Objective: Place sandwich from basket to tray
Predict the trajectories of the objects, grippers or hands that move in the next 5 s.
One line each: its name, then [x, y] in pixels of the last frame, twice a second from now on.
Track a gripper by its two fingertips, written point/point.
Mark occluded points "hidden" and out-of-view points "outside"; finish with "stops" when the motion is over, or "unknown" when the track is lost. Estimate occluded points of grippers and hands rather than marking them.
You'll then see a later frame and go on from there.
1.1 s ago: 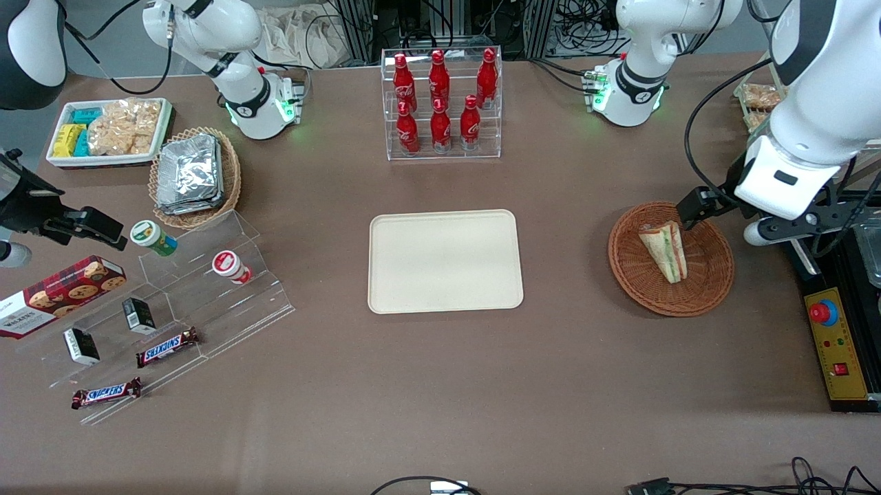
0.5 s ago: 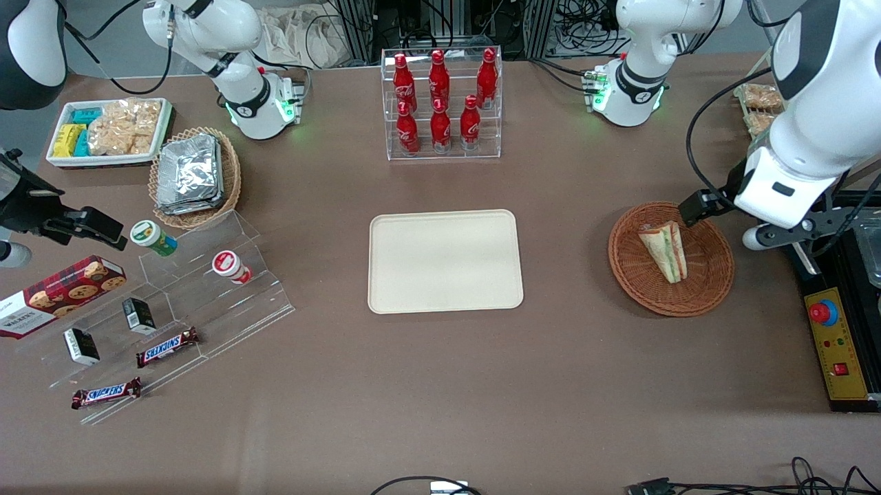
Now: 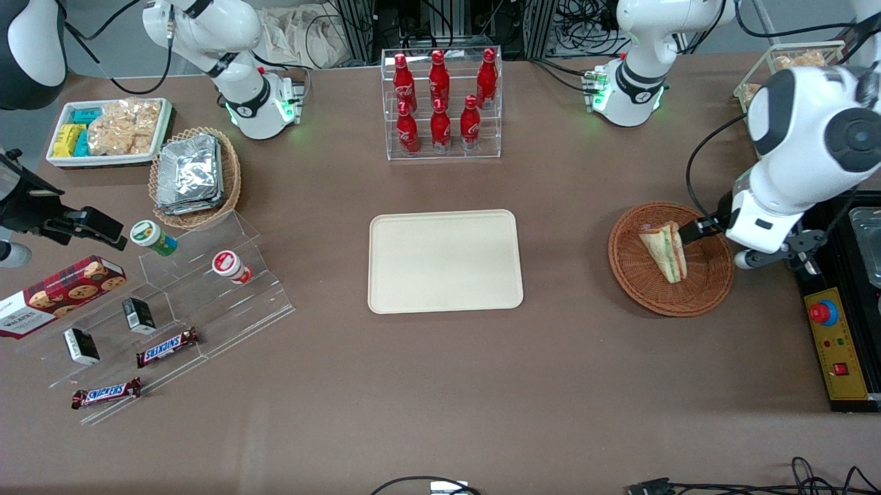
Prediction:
wrapped triangular sandwich: [665, 252] [665, 252] [665, 252] [669, 249] [677, 244] [689, 237] [738, 211] [692, 207] [590, 219] [513, 235] [499, 254]
gripper: [686, 240]/[728, 224] [659, 246]/[694, 231] [656, 251]/[688, 235] [653, 255]/[681, 241] [661, 251]/[669, 247] [683, 234]/[689, 231] [736, 207]/[744, 204] [687, 199]/[696, 198] [546, 196]/[555, 195] [500, 228]/[509, 226] [490, 247]/[498, 246]

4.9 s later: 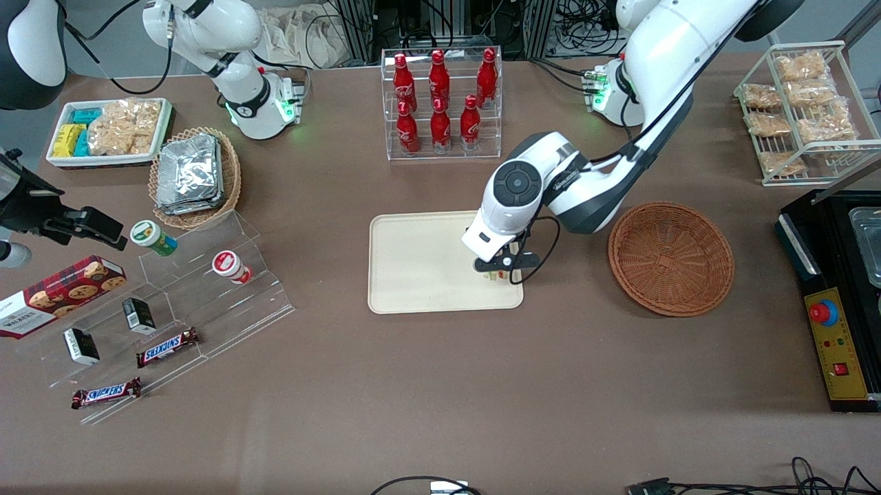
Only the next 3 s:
gripper: [490, 244]/[498, 243] [494, 254]/[500, 254] [486, 255]/[511, 253] [485, 254]/[521, 248] [519, 236]/[564, 226] [668, 218]/[720, 207] [742, 207]/[796, 199]

